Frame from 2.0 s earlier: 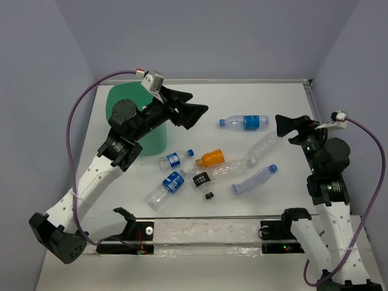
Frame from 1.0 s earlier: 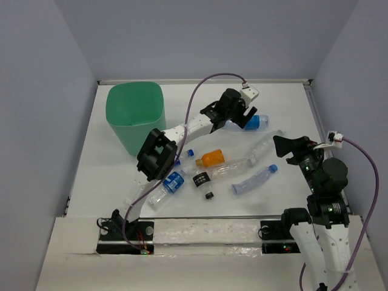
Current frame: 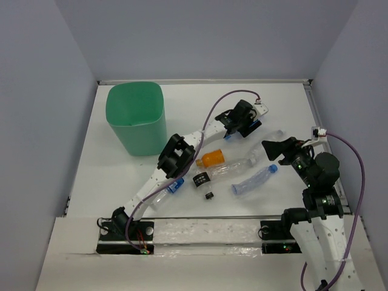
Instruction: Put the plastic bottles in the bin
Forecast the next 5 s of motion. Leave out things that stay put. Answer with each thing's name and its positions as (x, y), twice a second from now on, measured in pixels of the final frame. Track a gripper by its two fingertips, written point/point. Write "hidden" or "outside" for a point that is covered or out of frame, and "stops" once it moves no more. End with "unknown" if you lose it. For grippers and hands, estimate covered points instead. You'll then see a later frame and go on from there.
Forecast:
bottle with light blue label: (245, 129) (241, 115) (163, 23) (130, 84) (140, 108) (144, 126) (147, 126) stops
clear bottle with white cap: (264, 147) (264, 147) (264, 147) (264, 147) (264, 147) (265, 145) (257, 130) (203, 74) (149, 72) (140, 97) (133, 126)
robot's left gripper: (240, 119)/(249, 130) (236, 109)/(245, 118) (166, 25)/(183, 29) (126, 85)/(139, 81) (118, 90)/(137, 83) (109, 82)/(129, 75) (131, 112)/(150, 116) (126, 126)/(146, 132) (119, 131)/(140, 133) (119, 131)/(139, 134) (150, 136)/(167, 140)
robot's right gripper: (262, 141)/(274, 142) (264, 139)/(277, 143) (265, 140)/(280, 150) (266, 140)/(281, 151) (265, 130)/(280, 142) (262, 131)/(276, 142) (273, 117)/(284, 125) (202, 61)/(216, 61) (137, 62)/(149, 55) (129, 83)/(145, 75) (177, 94)/(189, 88)

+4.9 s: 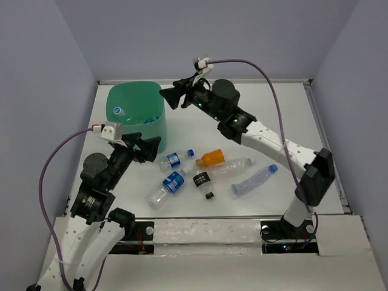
clear bottle with white cap: (133, 124) (134, 132) (134, 132) (134, 132) (134, 132) (134, 132) (134, 132) hidden hidden hidden hidden
large bottle with dark blue label: (167, 189) (167, 189) (167, 189) (167, 189) (167, 188) (169, 187) (171, 186) (166, 128) (136, 83) (130, 96) (135, 107)
small bottle with black label: (202, 182) (202, 182) (202, 182) (202, 182) (201, 182) (200, 178) (205, 169) (214, 159) (208, 161) (198, 157) (174, 127)
robot's left gripper: (142, 133)/(161, 137) (161, 144)/(177, 147) (157, 160)/(175, 162) (155, 184)/(174, 186) (156, 188)/(175, 190) (158, 193)/(177, 197) (162, 195)/(173, 197) (171, 140)/(182, 142) (133, 87)/(147, 84) (119, 108)/(141, 102) (112, 102)/(135, 95)
robot's right gripper: (162, 90)/(175, 82) (204, 142)/(214, 138) (198, 174)/(210, 167) (194, 182)/(208, 174) (193, 188)/(206, 180) (192, 182)/(205, 175) (198, 172)/(211, 165) (210, 157)/(224, 151) (200, 165)/(213, 158) (193, 165)/(206, 158) (170, 138)/(183, 130)

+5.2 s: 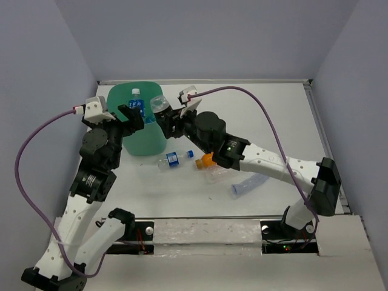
small bottle with black label: (165, 115) (144, 90) (153, 118) (152, 121) stops
clear bottle with white cap: (230, 169) (230, 169) (230, 169) (230, 169) (230, 169) (230, 169) (231, 169) (232, 160) (229, 135) (172, 109) (124, 89)
robot's left gripper: (114, 112)/(137, 106) (120, 142)/(140, 136) (141, 147)/(160, 145) (187, 153)/(205, 160) (235, 149)/(249, 165) (237, 153)/(249, 169) (240, 161)/(244, 168) (240, 159)/(245, 166) (234, 119)/(241, 124) (145, 74)/(155, 72) (106, 80)/(116, 75)
robot's right gripper: (158, 118)/(171, 110) (136, 92)/(149, 85) (144, 94)/(161, 86) (226, 127)/(234, 127) (268, 143)/(281, 151) (271, 150)/(286, 161) (262, 162)/(275, 173) (261, 167)/(274, 178) (257, 169)/(266, 177) (257, 168)/(263, 174) (255, 164)/(261, 169)

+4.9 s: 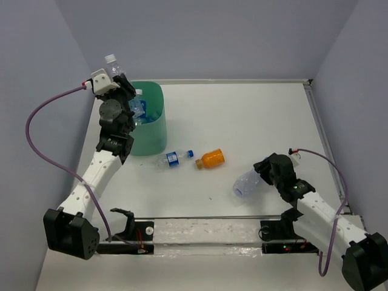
clear bottle with white cap: (125, 88) (120, 95) (125, 107) stops
blue-tinted bottle with blue cap: (251, 179) (249, 176) (245, 159) (203, 116) (163, 83) (142, 95) (152, 102) stops
orange bottle: (211, 159) (211, 159) (211, 159) (211, 159) (211, 159) (211, 159) (211, 159) (211, 159) (211, 162) (209, 164) (207, 166)
robot's left gripper: (111, 79)/(121, 74) (108, 84)/(119, 81) (104, 89)/(128, 83) (105, 88)/(129, 83) (117, 128)/(138, 123) (120, 133)/(140, 129) (142, 135)/(160, 135) (197, 146)/(214, 154) (213, 150)/(228, 163) stops
robot's right gripper: (256, 164)/(262, 170) (252, 161)/(259, 166) (246, 143)/(253, 147) (198, 102)/(206, 99) (150, 63)/(158, 58) (132, 85)/(140, 80) (144, 86)/(161, 76) (227, 104)/(242, 105) (254, 108)/(267, 112) (253, 112)/(267, 115) (246, 119)/(261, 121)

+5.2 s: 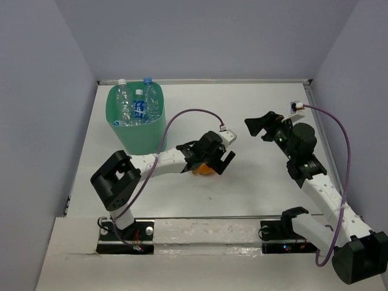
orange bottle: (206, 167) (202, 166) (200, 154) (187, 142) (168, 133) (152, 128) (141, 109) (138, 105) (138, 110) (138, 116) (138, 116)
small bottle with blue label and cap: hidden hidden (175, 159) (175, 159) (175, 159) (174, 160) (178, 154) (182, 141) (172, 116) (152, 90) (141, 93)
robot's left gripper: (211, 153)/(226, 166) (207, 163)/(218, 174) (210, 154)/(221, 163) (189, 122)/(201, 129) (175, 121)/(187, 127) (153, 111)/(165, 114) (136, 94)/(149, 91) (129, 83)/(143, 78) (121, 88)/(142, 82) (102, 100)/(125, 94) (105, 106)/(128, 101)
robot's right gripper: (246, 119)/(260, 122) (245, 121)/(259, 122) (242, 122)/(257, 121) (213, 139)/(221, 131) (177, 150)/(182, 135) (172, 168)/(175, 153) (176, 164)/(180, 153) (181, 153)/(186, 141) (172, 117)/(180, 107) (146, 92)/(154, 85) (135, 95)/(147, 87)

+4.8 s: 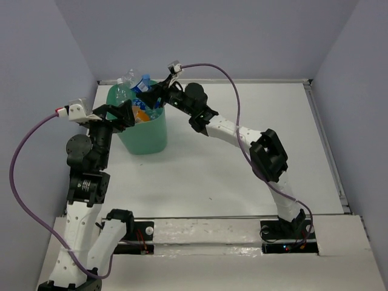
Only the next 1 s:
small bottle with blue label and cap: (142, 89) (141, 100) (140, 100)
robot's left gripper: (106, 104)/(129, 99) (100, 106)/(123, 101) (113, 105)/(135, 104)
robot's right gripper: (137, 94)/(146, 87) (134, 96)/(147, 86) (183, 102)/(201, 93)

